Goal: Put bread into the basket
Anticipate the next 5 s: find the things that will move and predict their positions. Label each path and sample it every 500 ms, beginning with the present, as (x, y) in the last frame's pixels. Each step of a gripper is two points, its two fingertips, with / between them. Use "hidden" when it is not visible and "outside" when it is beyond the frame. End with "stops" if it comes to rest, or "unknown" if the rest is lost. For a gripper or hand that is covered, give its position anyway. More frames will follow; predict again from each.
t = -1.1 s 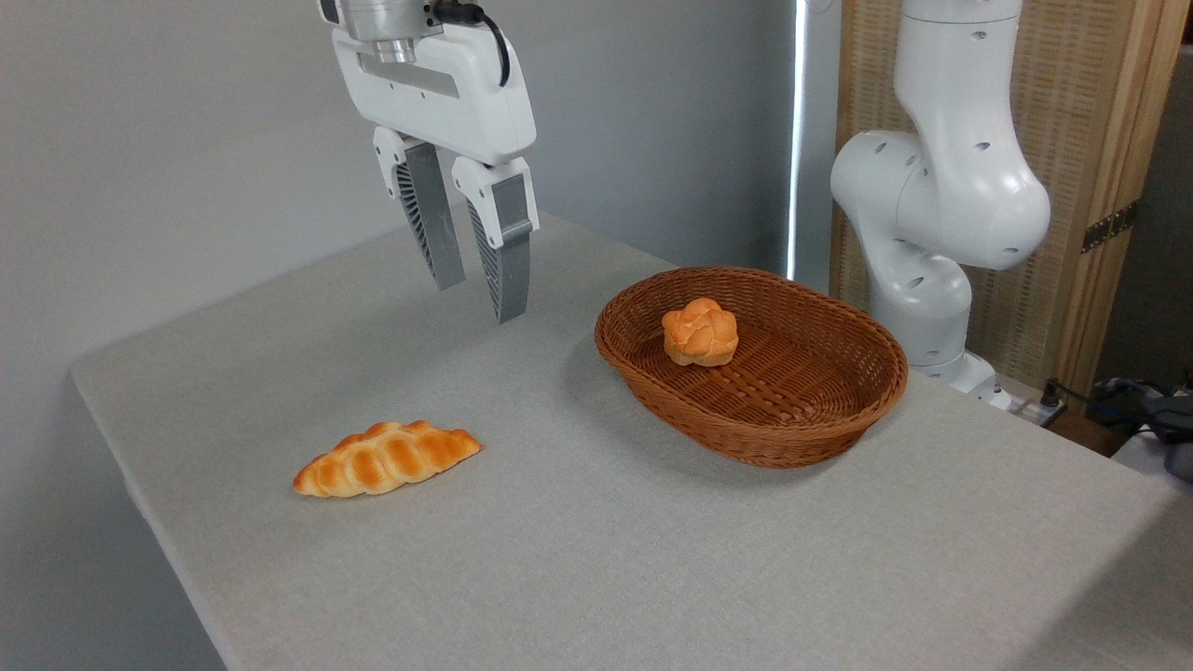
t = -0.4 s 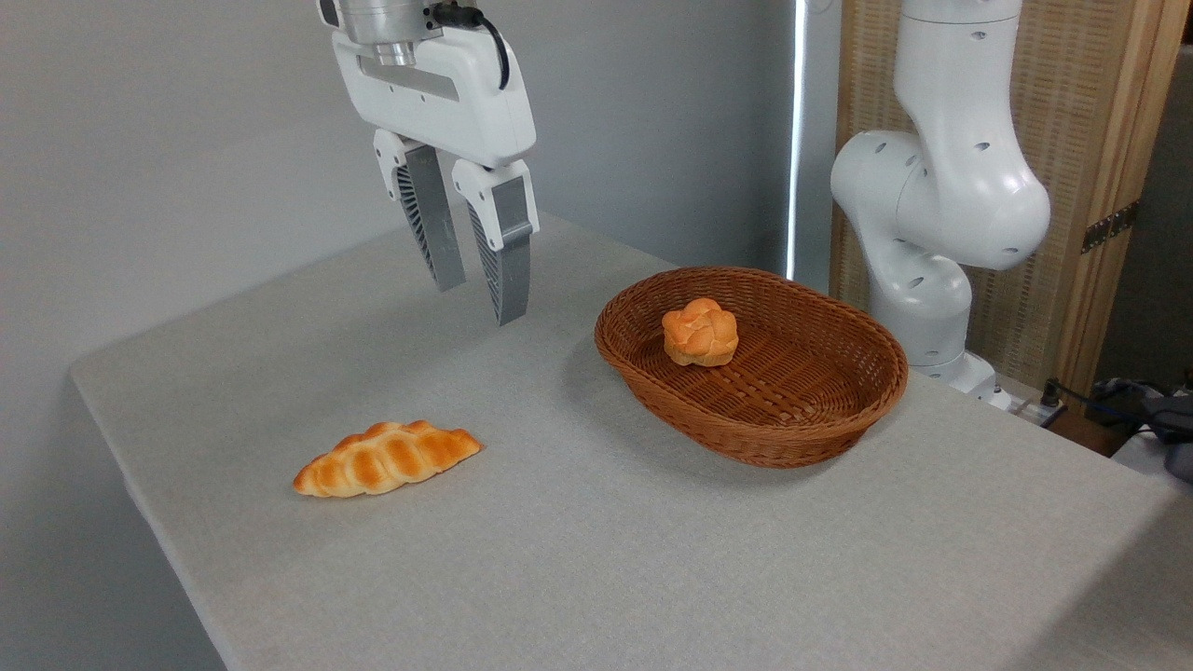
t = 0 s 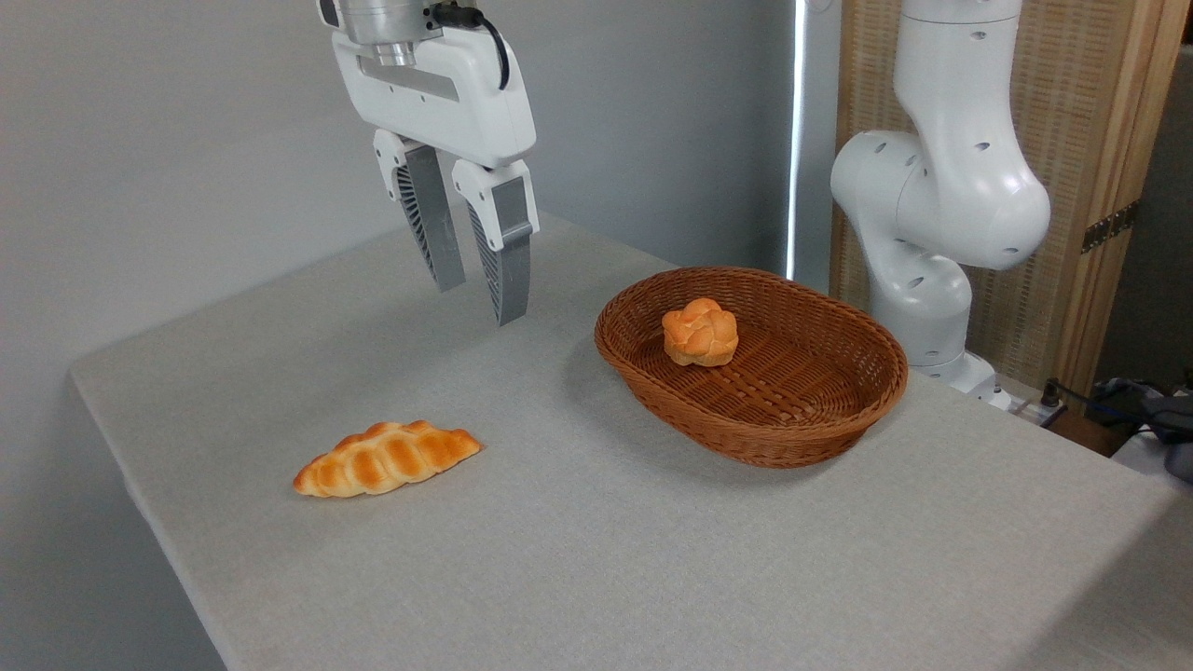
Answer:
long golden croissant bread: (386, 458) (386, 458) (386, 458) (386, 458) (386, 458) (386, 458) (386, 458) (385, 457) (382, 452) (375, 446) (369, 440)
two-finger robot gripper: (451, 287)/(511, 321) (453, 291)/(511, 326) (442, 317)/(483, 357) (430, 349)/(451, 395) (415, 379)/(430, 426) (398, 410)/(410, 456) (393, 421)/(401, 467) (390, 440)/(396, 480) (386, 448)/(389, 479) (381, 436)/(384, 466) (376, 423)/(378, 453)

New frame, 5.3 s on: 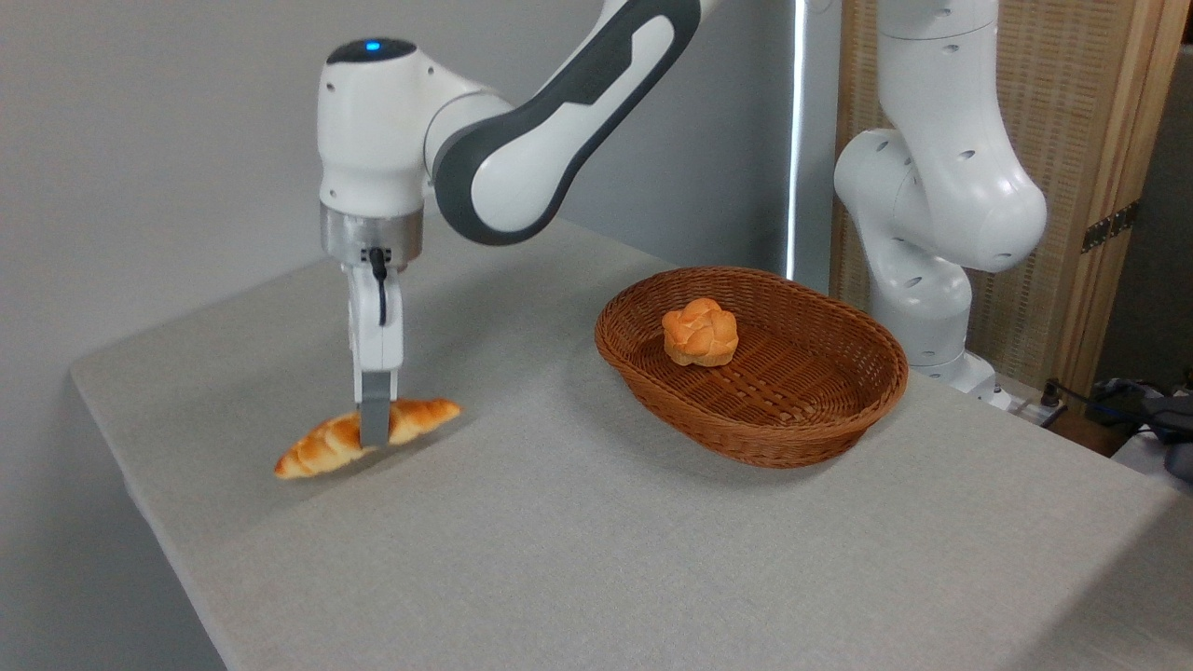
long golden croissant bread: (365, 436) (492, 389) (618, 342) (744, 295) (758, 305) (766, 313) (768, 332) (787, 369) stops
two-finger robot gripper: (373, 416)/(375, 445) (493, 369)/(505, 396) (614, 322)/(634, 347) (734, 276)/(764, 298) (744, 290)/(779, 313) (746, 296)/(788, 324) (740, 285)/(792, 328) (727, 281)/(781, 328) (593, 256)/(652, 301) (499, 245)/(561, 288) (464, 255)/(527, 296)

